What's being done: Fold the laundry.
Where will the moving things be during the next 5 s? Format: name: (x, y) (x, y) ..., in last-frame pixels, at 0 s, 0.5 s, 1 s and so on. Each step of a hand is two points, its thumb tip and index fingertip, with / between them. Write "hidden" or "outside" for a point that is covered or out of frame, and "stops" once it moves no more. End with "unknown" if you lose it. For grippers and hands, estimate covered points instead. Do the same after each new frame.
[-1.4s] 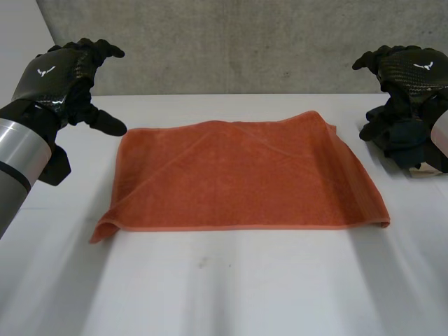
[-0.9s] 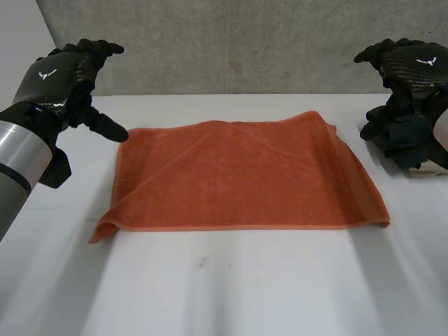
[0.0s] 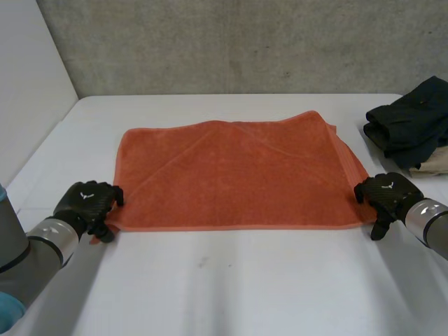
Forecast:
orange towel: (242, 176) (242, 195) (243, 214) (245, 207) (248, 183) (247, 182) (246, 183) (282, 191) (298, 198) (274, 199) (250, 200)
left robot hand: (109, 238)/(120, 202) (103, 255)/(117, 224) (97, 272)/(113, 245) (109, 235)/(124, 213) (134, 163)/(143, 145) (140, 163)/(155, 125) (137, 189)/(155, 140) (131, 195)/(150, 141) (140, 199)/(161, 141) (172, 207)/(198, 145) (204, 216)/(234, 150)
right robot hand: (375, 237)/(360, 200) (392, 252)/(372, 220) (409, 267)/(384, 240) (399, 231)/(377, 208) (372, 161)/(356, 140) (374, 169)/(358, 125) (375, 200)/(363, 165) outside outside outside (293, 232)/(266, 177)

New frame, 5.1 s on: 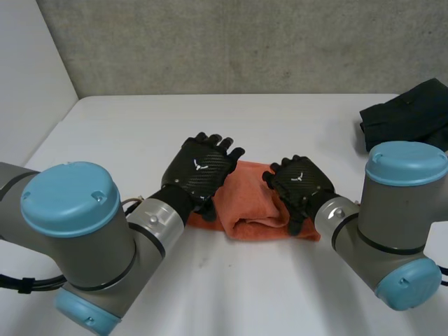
orange towel: (245, 200) (242, 198) (239, 196) (236, 197) (234, 199) (233, 201) (235, 206) (238, 210) (239, 214) stops
left robot hand: (210, 218)/(242, 151) (174, 204)/(198, 137) (137, 191)/(154, 123) (138, 184)/(152, 122) (148, 178)/(160, 123) (157, 173)/(169, 122) (167, 170)/(179, 112) (176, 167)/(188, 101) (187, 168)/(199, 97) (199, 185)/(216, 120) (211, 203)/(233, 143)
right robot hand: (293, 232)/(266, 177) (236, 215)/(214, 184) (179, 199)/(162, 191) (206, 210)/(188, 196) (254, 227)/(235, 199) (292, 238)/(271, 199) (287, 227)/(266, 180) (282, 216)/(261, 162) (277, 209)/(257, 149) (275, 216)/(255, 160) (272, 224)/(254, 170)

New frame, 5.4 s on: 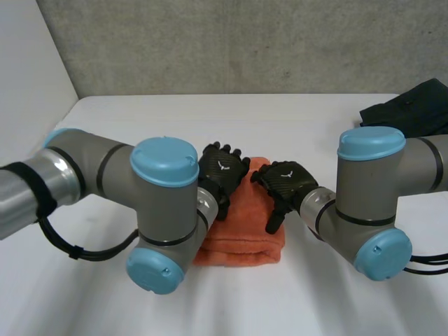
orange towel: (237, 215) (232, 216) (228, 216) (227, 216) (225, 200) (265, 169) (338, 139) (415, 111) (433, 114) (429, 110) (428, 114)
dark folded garment: (410, 125) (410, 125) (410, 125) (410, 125) (410, 125) (410, 125) (411, 127) (413, 128) (416, 134) (410, 137) (411, 139)
left robot hand: (221, 217)/(247, 162) (202, 233)/(224, 180) (194, 204)/(222, 144) (195, 187)/(228, 123) (195, 193)/(228, 129) (190, 196)/(222, 132) (188, 201)/(220, 137) (188, 207)/(219, 142) (191, 212)/(222, 147) (191, 215)/(222, 150) (186, 220)/(218, 155)
right robot hand: (270, 230)/(253, 178) (271, 232)/(248, 181) (263, 252)/(237, 195) (247, 267)/(220, 208) (234, 239)/(208, 182) (274, 191)/(257, 150) outside outside outside outside outside

